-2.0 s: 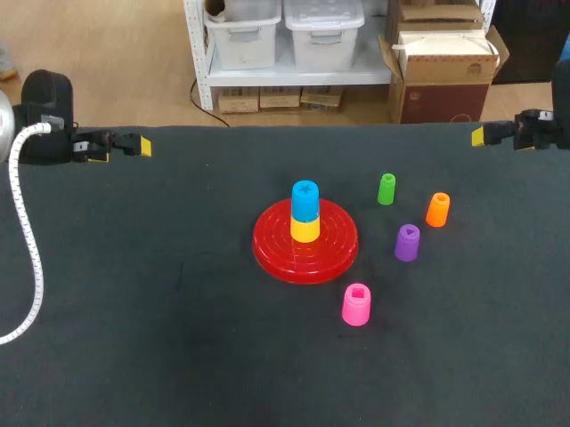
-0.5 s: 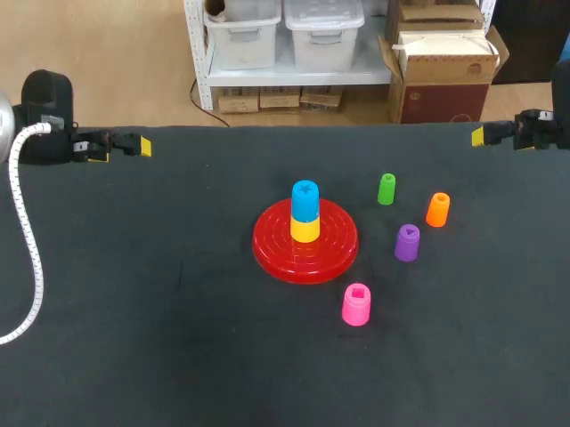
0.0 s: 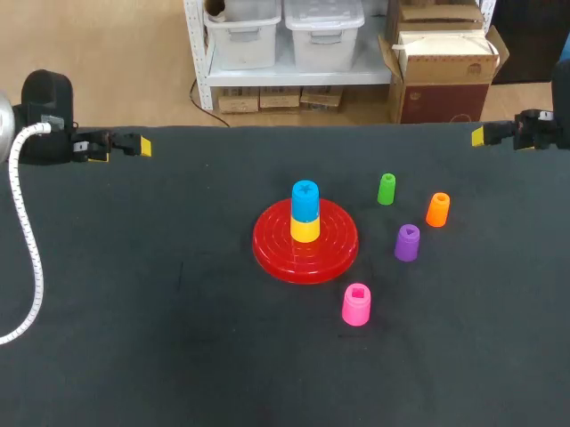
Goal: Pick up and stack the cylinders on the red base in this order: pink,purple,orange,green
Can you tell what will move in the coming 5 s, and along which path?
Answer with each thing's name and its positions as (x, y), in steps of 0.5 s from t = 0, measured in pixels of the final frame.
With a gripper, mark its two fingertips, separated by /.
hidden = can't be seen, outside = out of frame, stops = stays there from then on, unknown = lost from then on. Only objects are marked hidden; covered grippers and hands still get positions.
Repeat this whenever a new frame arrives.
robot's left gripper: (106, 159)/(146, 153) (106, 159)/(146, 153) (91, 138)/(127, 146) (128, 133)/(140, 157) (157, 150)/(151, 189) (164, 149)/(159, 184) (158, 146)/(156, 171) stops
robot's right gripper: (476, 141)/(515, 144) (476, 141)/(515, 144) (476, 141)/(515, 144) (476, 141)/(515, 144) (476, 141)/(515, 144) (476, 141)/(515, 144) (476, 141)/(515, 144) (365, 167)/(401, 150) (357, 236)/(382, 201) (363, 274)/(374, 231) (362, 257)/(376, 219)

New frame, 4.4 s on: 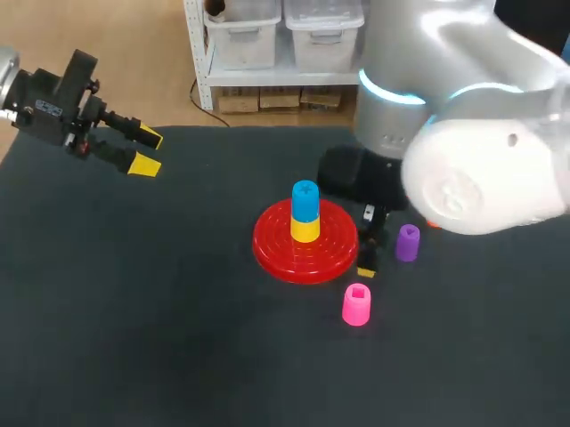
pink cylinder: (356, 304) (356, 304) (356, 304) (356, 304) (356, 304) (356, 304) (356, 304) (356, 299) (342, 257) (327, 216) (313, 174)
robot's right gripper: (366, 269)/(377, 226) (362, 257)/(376, 219) (353, 286)/(362, 244) (362, 315)/(369, 268) (351, 311)/(359, 266) (353, 320)/(365, 275) (355, 311)/(364, 284) (356, 299)/(363, 283) (364, 205)/(371, 188) (329, 162)/(333, 147) (313, 168)/(316, 154)

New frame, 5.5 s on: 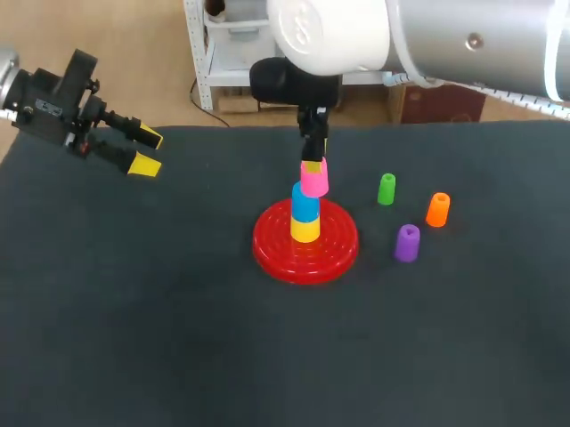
robot's right gripper: (314, 170)/(318, 156) (305, 170)/(308, 158) (308, 173)/(312, 161) (302, 182)/(309, 162) (311, 161)/(329, 126) (373, 209)/(398, 175) (390, 243)/(423, 212) (397, 247)/(429, 217) (395, 240)/(425, 211) (403, 243)/(434, 211) (400, 247)/(430, 215)

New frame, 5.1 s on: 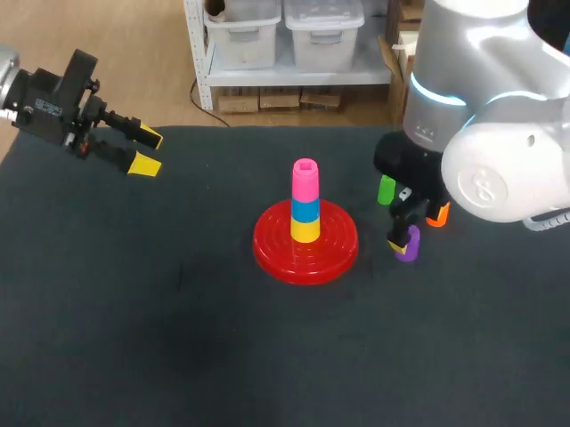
purple cylinder: (407, 243) (407, 243) (407, 243) (407, 243) (376, 186) (333, 144) (316, 143) (312, 152) (305, 157) stops
robot's right gripper: (401, 249)/(432, 218) (401, 243)/(427, 217) (405, 243)/(424, 224) (407, 240)/(418, 229) (383, 181)/(390, 168) (337, 131)/(337, 117) (317, 138)/(317, 125) (315, 147)/(315, 134) (306, 150)/(305, 137) (310, 155)/(310, 143) (334, 135)/(342, 105)

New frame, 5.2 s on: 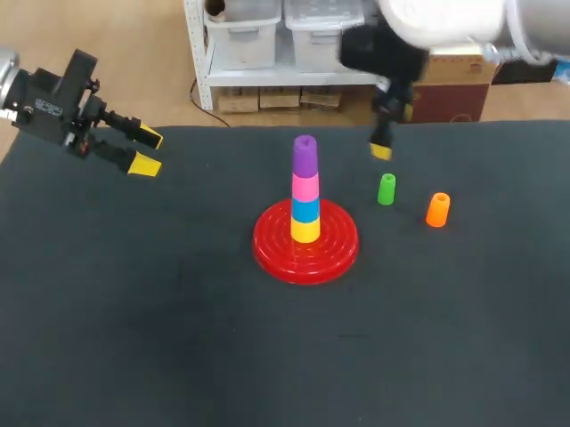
orange cylinder: (438, 210) (438, 210) (438, 210) (438, 210) (438, 210) (413, 181) (372, 134) (334, 98) (314, 105) (313, 117) (309, 128)
robot's right gripper: (377, 152)/(394, 119) (436, 209)/(471, 184) (430, 215)/(467, 192) (429, 210)/(464, 189) (430, 208)/(455, 193) (437, 207)/(448, 200) (402, 137)/(411, 128) (335, 91)/(337, 80) (317, 98)/(315, 86) (316, 111)/(314, 99) (311, 121)/(308, 110)

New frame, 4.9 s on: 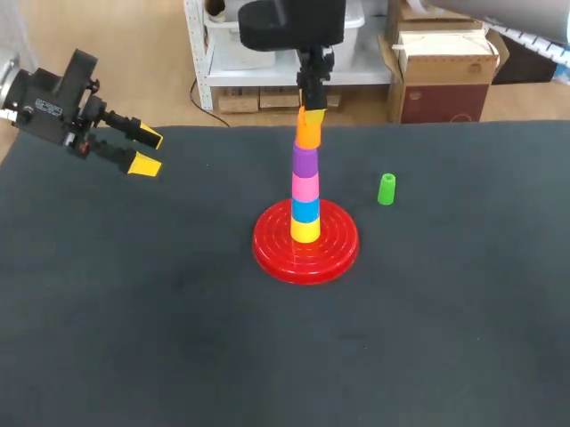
robot's right gripper: (312, 120)/(309, 109) (309, 125)/(305, 114) (304, 114)/(298, 97) (371, 104)/(376, 75) (388, 168)/(412, 145) (382, 186)/(410, 163) (382, 192)/(412, 167) (380, 192)/(409, 168) (380, 185)/(402, 168) (382, 185)/(397, 172) (383, 179)/(391, 172)

